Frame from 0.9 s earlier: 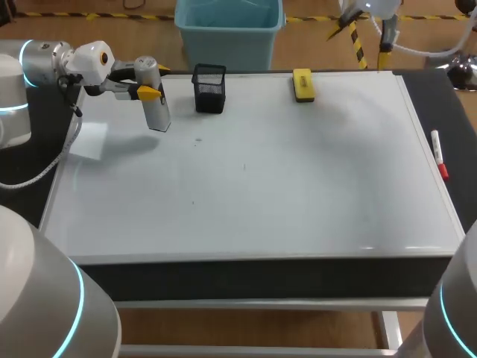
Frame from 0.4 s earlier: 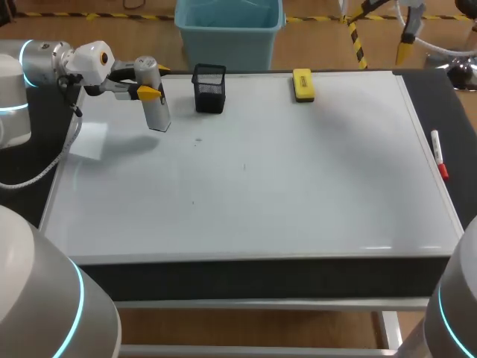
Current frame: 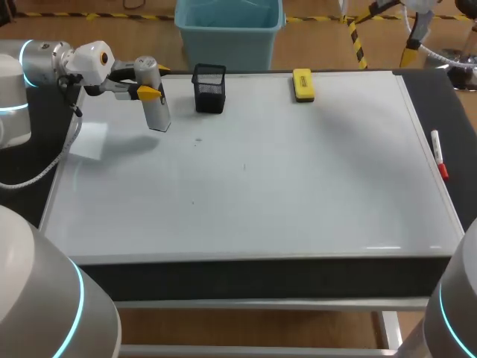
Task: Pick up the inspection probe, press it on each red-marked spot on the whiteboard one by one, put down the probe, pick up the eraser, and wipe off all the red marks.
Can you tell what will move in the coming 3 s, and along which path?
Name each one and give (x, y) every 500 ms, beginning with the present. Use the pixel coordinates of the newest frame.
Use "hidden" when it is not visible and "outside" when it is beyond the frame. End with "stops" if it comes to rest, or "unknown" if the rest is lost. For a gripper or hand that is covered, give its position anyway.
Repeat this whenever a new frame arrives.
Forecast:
grey inspection probe: (153, 94) (154, 92) (168, 59) (187, 45) (205, 35) (205, 45) (206, 55)
robot's left gripper: (160, 80) (161, 79) (177, 45) (198, 23) (215, 22) (213, 27) (214, 37)

